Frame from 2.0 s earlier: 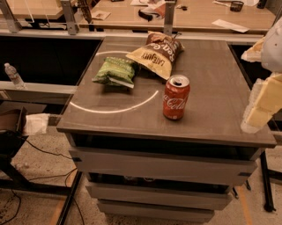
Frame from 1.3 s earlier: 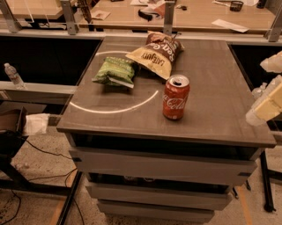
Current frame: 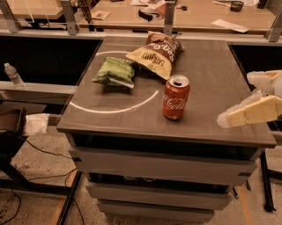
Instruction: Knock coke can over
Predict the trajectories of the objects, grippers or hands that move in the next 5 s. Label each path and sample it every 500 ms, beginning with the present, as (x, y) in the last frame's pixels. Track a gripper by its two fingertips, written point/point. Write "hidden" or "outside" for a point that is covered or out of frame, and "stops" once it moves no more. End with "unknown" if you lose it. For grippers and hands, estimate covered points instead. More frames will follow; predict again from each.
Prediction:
red coke can: (176, 97) (176, 97) (176, 97) (176, 97) (176, 97) (176, 97) (176, 97) (176, 97) (175, 96) (177, 92) (183, 80)
robot gripper: (219, 121)/(248, 77) (208, 124)/(242, 82) (196, 127)/(234, 86) (186, 127)/(222, 87) (179, 126)/(213, 88) (172, 124)/(204, 89) (163, 118)/(196, 85) (158, 110)/(187, 82) (156, 101)/(173, 85) (159, 95)/(175, 81) (165, 85)/(180, 69)

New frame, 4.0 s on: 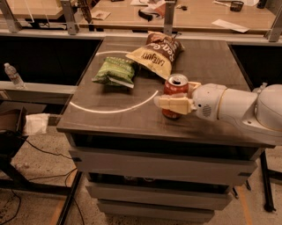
red coke can: (175, 96) (177, 92) (183, 80) (187, 69) (187, 65) (186, 62) (183, 58) (182, 59) (184, 66) (185, 72) (186, 78)
robot gripper: (156, 101)/(173, 85) (159, 95)/(175, 81) (165, 85)/(180, 69) (170, 77)/(183, 57) (170, 76)/(181, 52) (170, 75)/(179, 47) (170, 74)/(172, 44) (173, 76)/(167, 46) (183, 82)/(168, 55) (185, 88)/(169, 65) (187, 94)/(169, 74)

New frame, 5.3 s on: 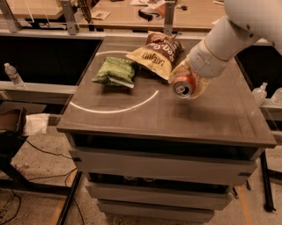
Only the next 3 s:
red coke can: (186, 82) (185, 85) (184, 88) (181, 90) (180, 93) (176, 94) (171, 94)
robot gripper: (189, 98)/(170, 80) (190, 102)/(170, 85) (189, 104)/(169, 87) (189, 106)/(167, 89) (190, 110)/(164, 93) (198, 113)/(159, 83) (202, 110)/(156, 64)

